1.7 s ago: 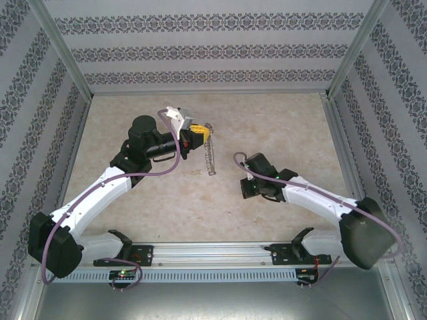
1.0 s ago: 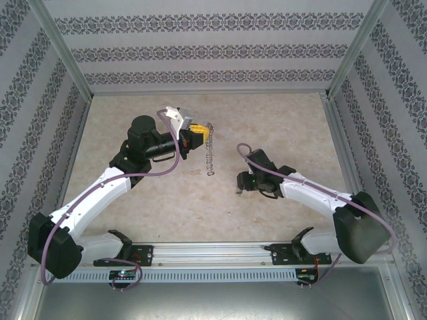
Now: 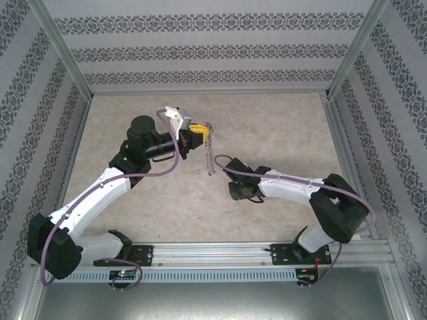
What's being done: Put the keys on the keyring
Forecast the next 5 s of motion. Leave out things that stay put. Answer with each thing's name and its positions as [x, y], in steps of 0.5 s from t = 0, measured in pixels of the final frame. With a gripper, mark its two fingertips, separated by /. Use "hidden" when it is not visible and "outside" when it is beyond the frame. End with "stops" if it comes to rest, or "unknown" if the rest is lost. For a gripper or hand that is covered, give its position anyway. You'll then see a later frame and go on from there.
key with blue tag: hidden hidden hidden [243, 168] [247, 173] [250, 184] hidden hidden hidden [234, 177] [234, 177]
robot's right gripper: [236, 192]/[242, 191] [239, 192]/[241, 192] [240, 177]/[241, 177] [249, 159]/[249, 159] [251, 166]/[251, 166] [250, 184]/[251, 184] [241, 173]/[250, 175] [243, 180]/[253, 182] [219, 186]/[229, 187] [239, 173]/[246, 176] [239, 178]/[247, 179]

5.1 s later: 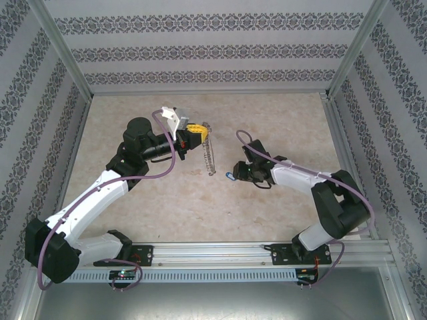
key with blue tag: [234, 177] [234, 176] [242, 186] [243, 190] [242, 192] [240, 189] [238, 185] [236, 183] stops
robot's right gripper: [236, 174]/[244, 175] [226, 167]/[233, 168] [236, 178]/[243, 180] [238, 186]/[245, 187] [240, 187]/[243, 187] [239, 183]/[241, 183] [230, 169]/[239, 170] [238, 181]/[245, 183] [237, 182]/[242, 183] stops

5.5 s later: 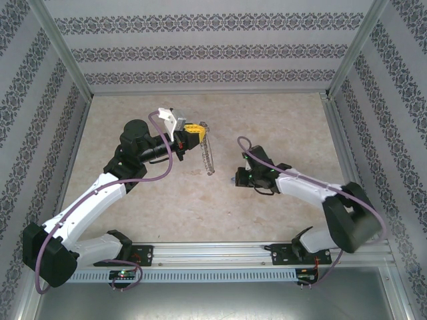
large metal keyring with small rings: [207, 149] [208, 152] [214, 153] [217, 153] [220, 153] stops
key with blue tag: [236, 180] [241, 159] [240, 140] [232, 141] [227, 142] stops
robot's left gripper: [205, 130]/[205, 131] [207, 134]/[208, 134] [214, 135]/[214, 135] [220, 136]/[220, 136] [221, 137]/[221, 137] [222, 137]/[222, 138] [222, 137]/[222, 137] [223, 138]/[223, 138] [222, 138]/[223, 138] [222, 134]/[222, 135] [222, 134]/[223, 134]
robot's right gripper: [238, 179]/[238, 179] [242, 153]/[242, 153] [243, 135]/[243, 135] [235, 135]/[235, 135] [227, 136]/[227, 136] [225, 134]/[226, 134] [228, 134]/[228, 134] [229, 139]/[229, 138] [226, 144]/[227, 142] [241, 142]/[245, 138] [231, 139]/[234, 135]

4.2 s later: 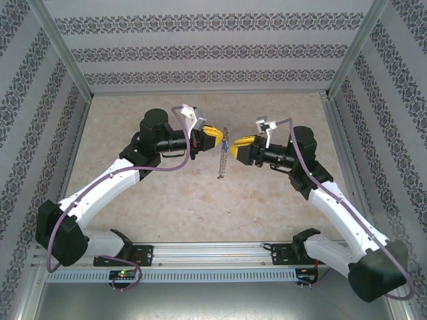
robot's left gripper: [223, 136]/[223, 136] [222, 134]/[222, 134] [222, 133]/[223, 133] [223, 132]/[223, 132] [224, 132]/[224, 132] [222, 131]/[224, 134] [210, 123]/[215, 135] [214, 127]/[217, 135] [218, 127]/[220, 133] [220, 130]/[221, 134] [222, 132]/[222, 132]
robot's right gripper: [231, 148]/[235, 143] [237, 141]/[241, 137] [229, 136]/[232, 132] [226, 135]/[228, 131] [225, 133]/[226, 131] [227, 135]/[227, 134] [230, 132]/[231, 132] [226, 131]/[226, 131] [224, 132]/[224, 132] stops

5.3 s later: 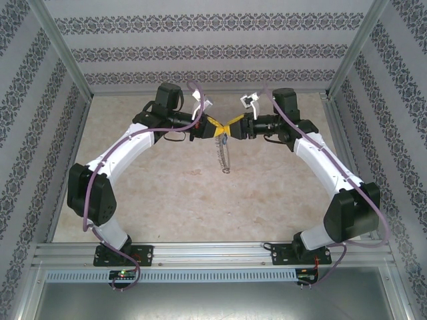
large metal keyring with small rings: [223, 149] [222, 145] [223, 144] [222, 142] [222, 140] [222, 142] [220, 141] [222, 140] [221, 137] [223, 134] [220, 131]
key with blue tag: [224, 138] [225, 137] [223, 132] [224, 130] [224, 130] [225, 132] [225, 132] [228, 131] [225, 129] [225, 124] [224, 121]
robot's left gripper: [223, 131]/[223, 131] [222, 129]/[222, 129] [221, 124]/[221, 124] [221, 121]/[221, 121] [222, 122]/[222, 122] [222, 122]/[223, 122] [223, 121]/[223, 121] [223, 121]/[223, 121] [223, 118]/[223, 119] [221, 115]/[221, 115] [220, 111]/[220, 111]
robot's right gripper: [224, 129]/[227, 125] [241, 126]/[247, 124] [229, 129]/[233, 127] [229, 126]/[231, 125] [227, 126]/[229, 125] [228, 128]/[228, 127] [222, 132]/[223, 132] [235, 136]/[237, 134] [239, 127]/[242, 126] [235, 113]/[236, 113] [227, 110]/[228, 110]

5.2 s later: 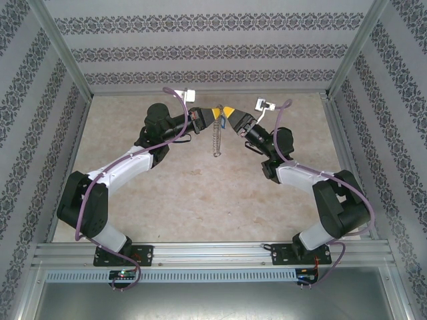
large metal keyring with small rings: [218, 131] [216, 130] [220, 130] [218, 131] [214, 143] [216, 148] [218, 149] [214, 144] [215, 144] [220, 147] [220, 143]
key with blue tag: [223, 121] [222, 121] [223, 122] [219, 121] [221, 133] [222, 137] [222, 139] [222, 138] [222, 138] [222, 136] [220, 130]
robot's left gripper: [219, 111]/[219, 111] [219, 110]/[219, 110] [219, 110]/[219, 110] [213, 110]/[217, 111] [208, 107]/[214, 113] [212, 121]/[215, 124] [214, 123]/[217, 127] [215, 126]/[218, 129] [218, 126]/[219, 127] [218, 126]/[219, 126] [216, 120]/[216, 120]
robot's right gripper: [225, 108]/[225, 109] [224, 109]/[224, 109] [222, 110]/[222, 111] [224, 111]/[224, 111] [222, 123]/[222, 123] [221, 129]/[221, 129] [221, 128]/[221, 128] [221, 127]/[221, 127] [221, 127]/[221, 127] [222, 126]/[222, 126] [230, 124]/[230, 123]

